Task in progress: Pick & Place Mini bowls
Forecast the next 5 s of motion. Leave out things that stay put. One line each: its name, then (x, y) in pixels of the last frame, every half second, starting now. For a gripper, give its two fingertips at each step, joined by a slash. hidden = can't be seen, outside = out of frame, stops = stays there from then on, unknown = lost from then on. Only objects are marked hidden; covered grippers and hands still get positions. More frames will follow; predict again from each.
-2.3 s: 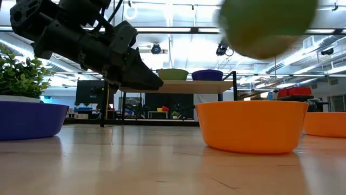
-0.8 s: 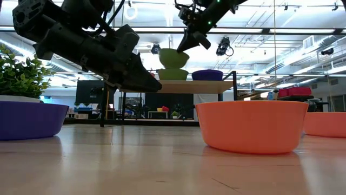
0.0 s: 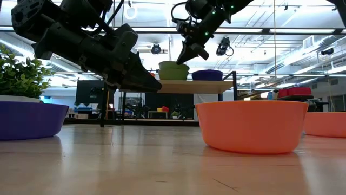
robot's right gripper: (178, 63)/(178, 63) (178, 64)/(178, 63) (174, 58)/(173, 56) (175, 60)/(175, 60) (172, 59)/(172, 59) (162, 59)/(162, 59) (163, 61)/(163, 61) (164, 63)/(164, 63) (173, 45)/(173, 45) (185, 63)/(185, 63) (185, 63)/(185, 63)

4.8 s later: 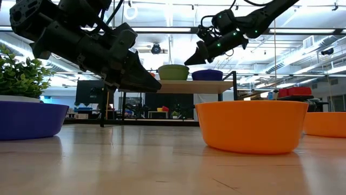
orange bowl: (251, 126) (251, 126) (251, 126) (251, 126) (251, 126) (239, 125) (191, 84) (148, 40) (139, 58) (139, 65) (140, 71)
robot's left gripper: (157, 90)/(160, 87) (157, 90)/(160, 87) (166, 72)/(167, 67) (216, 66)/(212, 58) (220, 109)/(207, 105) (215, 112)/(212, 111) (188, 65)/(188, 65) (151, 28)/(151, 28) (148, 53)/(148, 53) (149, 65)/(149, 65) (147, 68)/(148, 68)
robot's right gripper: (185, 64)/(185, 64) (189, 45)/(189, 45) (234, 28)/(234, 29) (239, 50)/(239, 50) (239, 56)/(239, 56) (238, 56)/(238, 56) (239, 57)/(239, 57) stops

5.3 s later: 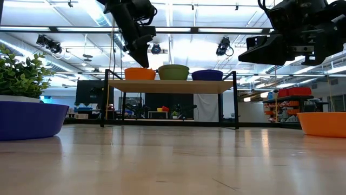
purple bowl: (22, 120) (22, 120) (22, 120) (22, 120) (22, 120) (22, 120) (22, 120) (22, 120) (22, 120) (24, 120) (37, 120)
robot's left gripper: (146, 68)/(148, 68) (154, 52)/(156, 51) (174, 62)/(176, 58) outside outside outside outside (38, 60)/(35, 52) (27, 89)/(8, 83) (32, 106)/(23, 107) (48, 105)/(45, 106)
robot's right gripper: (240, 59)/(240, 59) (242, 66)/(242, 66) (242, 66)/(242, 66) (240, 61)/(240, 61) stops

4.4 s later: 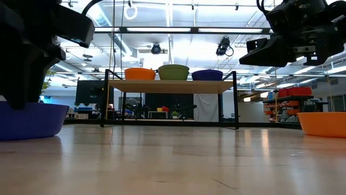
purple bowl: (22, 120) (36, 120) (38, 120) (64, 117) (119, 108) (158, 94) (198, 81) (203, 88) (211, 72) (209, 37) (208, 52)
robot's left gripper: (31, 106)/(18, 108) (45, 105)/(42, 106) (55, 106)/(49, 109) (53, 117)/(51, 118) (152, 87)/(152, 87) (190, 68)/(190, 67) (193, 67)/(192, 66) (196, 69)/(196, 67) (174, 89)/(173, 87) (185, 81)/(187, 78) (184, 82)/(186, 78)
robot's right gripper: (241, 62)/(241, 62) (241, 62)/(241, 62) (241, 62)/(241, 62) (241, 62)/(241, 62) (246, 47)/(243, 48) (240, 34)/(221, 40) (224, 53)/(207, 58) (218, 72)/(217, 72) (212, 68)/(212, 68) (205, 31)/(205, 31) (202, 59)/(202, 59)

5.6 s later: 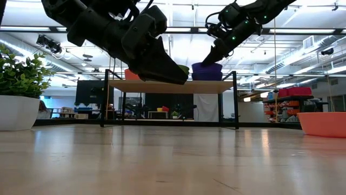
orange bowl: (330, 125) (330, 125) (330, 125) (330, 125) (330, 125) (322, 124) (285, 115) (239, 100) (221, 95) stops
robot's left gripper: (184, 82)/(186, 78) (185, 82)/(186, 78) (185, 82)/(186, 78) (185, 81)/(186, 79) (185, 82)/(187, 81) (185, 82)/(187, 81) (189, 77)/(190, 74) (216, 48)/(213, 42) (217, 87)/(213, 87) (223, 77)/(222, 75) (222, 78)/(221, 77)
robot's right gripper: (202, 65)/(202, 65) (201, 65)/(202, 66) (206, 39)/(205, 42) (261, 29)/(256, 34) (341, 102)/(331, 104) (344, 117)/(336, 118) (308, 107)/(308, 107) (265, 94)/(265, 94) (252, 86)/(252, 86) (248, 85)/(248, 85) (248, 85)/(247, 85)

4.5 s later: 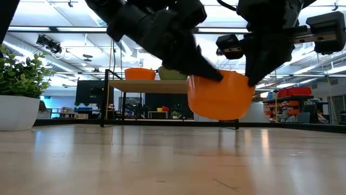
orange bowl: (221, 95) (219, 95) (196, 79) (171, 61) (146, 44) (141, 61) (139, 68) (139, 71) stops
robot's left gripper: (222, 79)/(221, 78) (222, 78)/(222, 77) (217, 83)/(217, 83) (181, 74)/(181, 74) (156, 32)/(156, 32) (149, 59)/(150, 59) (151, 66)/(152, 66) (149, 65)/(153, 65) (152, 31)/(153, 27) (47, 11)/(43, 1) outside
robot's right gripper: (249, 86)/(249, 86) (248, 85)/(247, 85) (228, 69)/(224, 69) (265, 74)/(250, 76) (240, 82)/(234, 81) (233, 83)/(229, 82) (235, 85)/(230, 84) (235, 85)/(231, 84) (235, 85)/(231, 84) (229, 76)/(225, 75) (215, 68)/(212, 67)

